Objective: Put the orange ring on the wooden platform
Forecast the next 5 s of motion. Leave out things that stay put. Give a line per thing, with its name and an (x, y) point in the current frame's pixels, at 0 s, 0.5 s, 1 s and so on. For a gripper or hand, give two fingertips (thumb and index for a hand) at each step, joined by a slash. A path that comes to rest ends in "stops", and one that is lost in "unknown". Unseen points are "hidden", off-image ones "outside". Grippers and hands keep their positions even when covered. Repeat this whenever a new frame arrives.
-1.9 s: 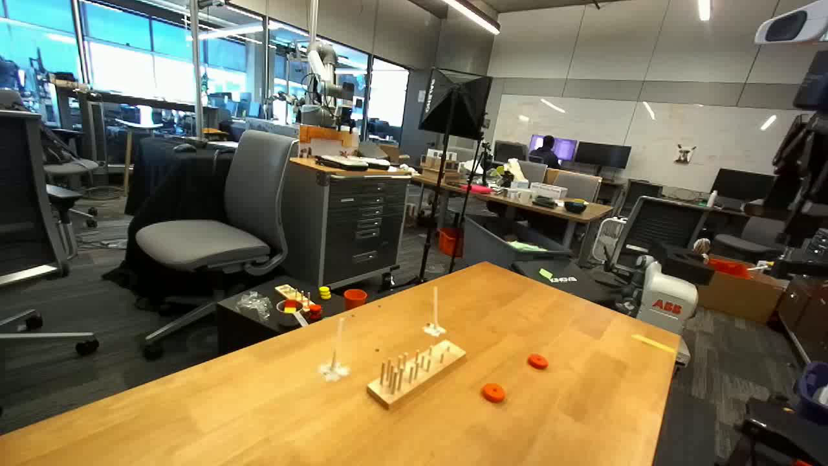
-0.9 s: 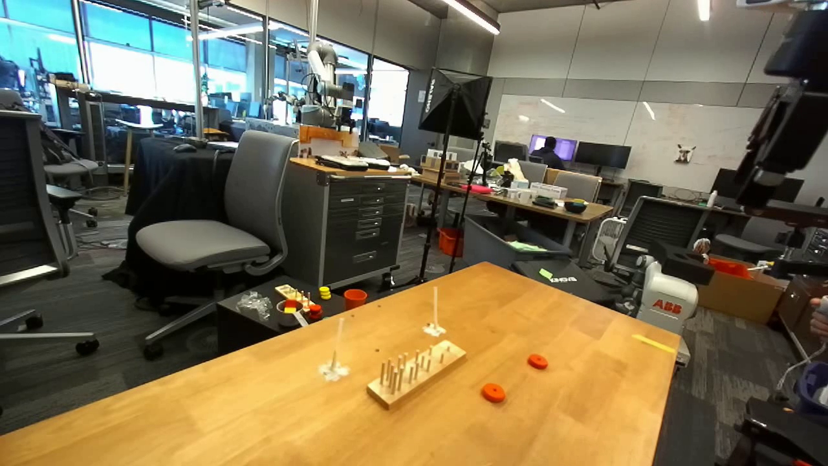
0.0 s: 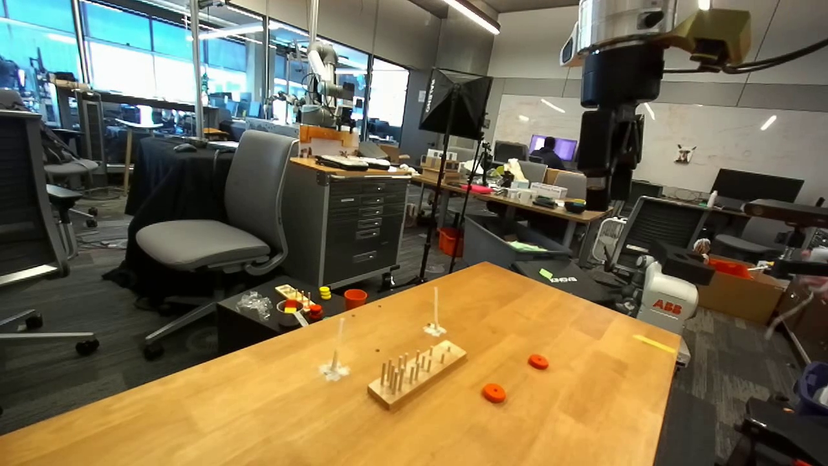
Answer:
gripper: (618, 198)/(597, 209) (616, 206)/(595, 218) (580, 246)/(553, 259) (551, 280)/(518, 294) (539, 299)/(504, 315) (529, 317)/(494, 333) (511, 358)/(473, 372) (512, 376)/(474, 391) (513, 377)/(476, 391) (526, 381)/(491, 397) (531, 386)/(498, 403)

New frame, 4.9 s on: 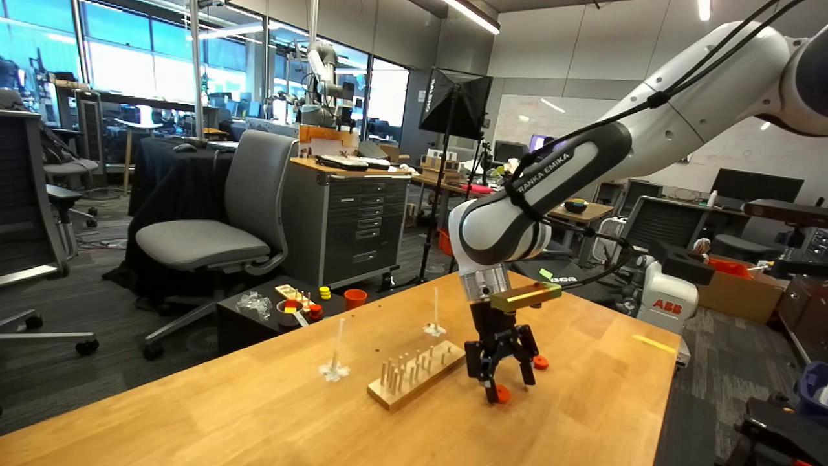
gripper: (530, 385)/(497, 402) (521, 384)/(488, 399) (516, 384)/(484, 398) (516, 386)/(485, 400) (518, 389)/(487, 403) (519, 398)/(501, 408) (526, 397)/(505, 409) (532, 391)/(501, 407) (528, 379)/(496, 393) stops

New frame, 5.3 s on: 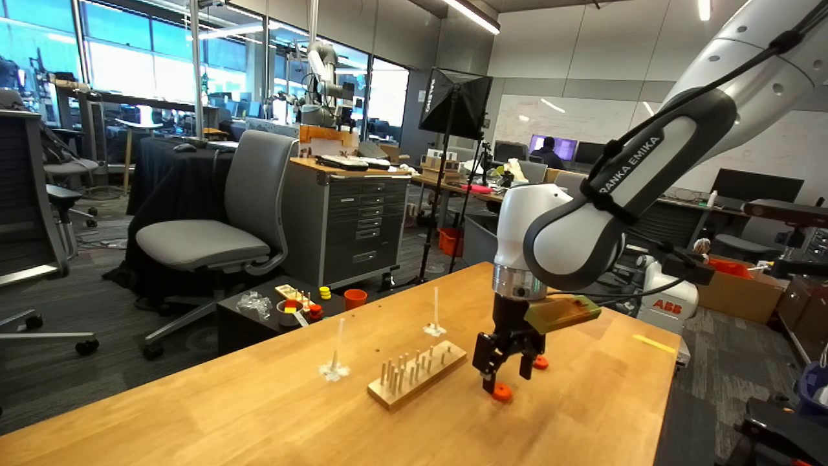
orange ring: (499, 392) (500, 392) (501, 392) (498, 383) (488, 360) (477, 337) (467, 326) (456, 332) (450, 338) (446, 346) (445, 352)
operator's hand: outside outside outside outside outside outside (800, 291)/(773, 288) (808, 301)/(779, 295) (812, 310)/(782, 300) (815, 319)/(784, 304) (818, 325)/(787, 308)
gripper: (523, 378)/(490, 392) (524, 385)/(490, 399) (512, 390)/(493, 398) (509, 390)/(493, 397) (505, 369)/(489, 374) (490, 336)/(473, 340) (475, 324)/(456, 327) (467, 332)/(448, 336) (461, 338)/(442, 341) (458, 345)/(439, 350) (456, 352)/(437, 357)

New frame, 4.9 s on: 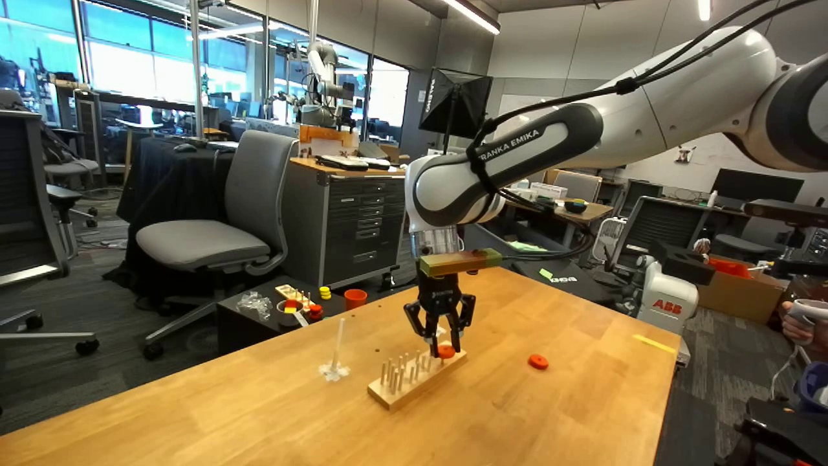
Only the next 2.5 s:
gripper: (456, 351)/(437, 356) (454, 351)/(435, 356) (455, 354)/(434, 360) (463, 336)/(421, 345) (451, 308)/(410, 313) (453, 299)/(410, 302)

